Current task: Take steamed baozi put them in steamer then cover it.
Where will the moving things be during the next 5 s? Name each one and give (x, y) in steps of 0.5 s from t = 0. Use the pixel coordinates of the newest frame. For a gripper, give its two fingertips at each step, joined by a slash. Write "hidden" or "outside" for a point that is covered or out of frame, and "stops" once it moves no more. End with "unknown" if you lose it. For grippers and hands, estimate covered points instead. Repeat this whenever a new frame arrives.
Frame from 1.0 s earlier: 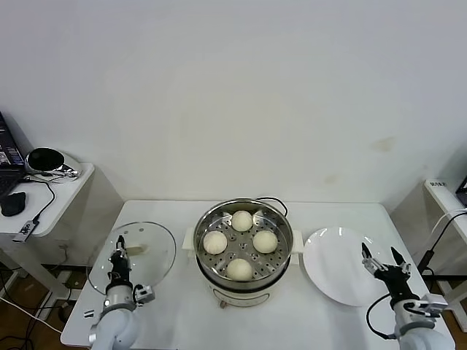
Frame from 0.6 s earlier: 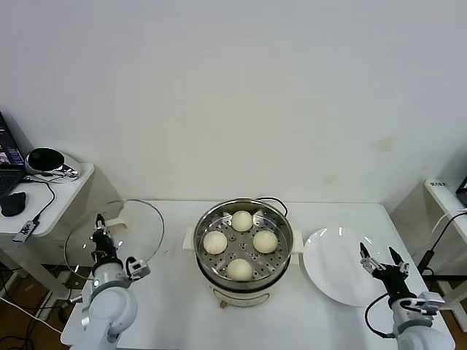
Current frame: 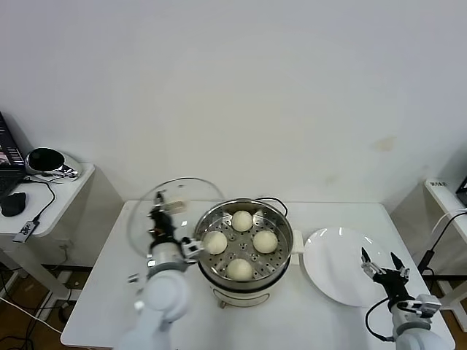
glass lid with cream handle: (177, 217) (231, 224) (248, 230) (245, 237) (244, 238) stops
robot's left gripper: (156, 191)/(157, 193) (226, 193)/(227, 195) (242, 199)/(243, 202) (238, 204)/(238, 206) (237, 205)/(237, 207) (235, 207)/(236, 209) (234, 209)/(234, 211) (233, 206)/(234, 214) (236, 206)/(241, 228) (234, 209)/(243, 233) (187, 199)/(211, 221)
robot's right gripper: (390, 252)/(363, 246) (391, 255)/(364, 249) (392, 255)/(365, 249) (392, 254)/(364, 249) (391, 256)/(364, 251) (390, 257)/(362, 252) (390, 258)/(362, 253) (390, 258)/(362, 253) (390, 258)/(363, 253) (389, 259)/(361, 254) (375, 261)/(347, 258)

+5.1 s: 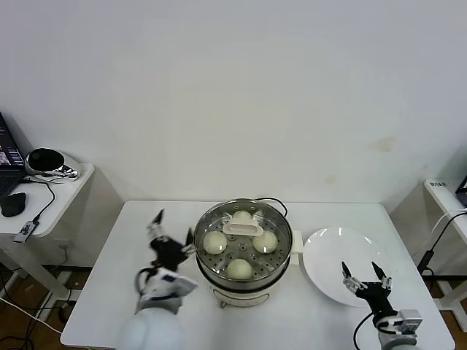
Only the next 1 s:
robot's left gripper: (170, 205)/(197, 224) (129, 250)/(162, 257) (129, 275)/(162, 280)
robot's right gripper: (372, 261)/(344, 259) (360, 267)/(332, 267) (353, 275)/(325, 277)

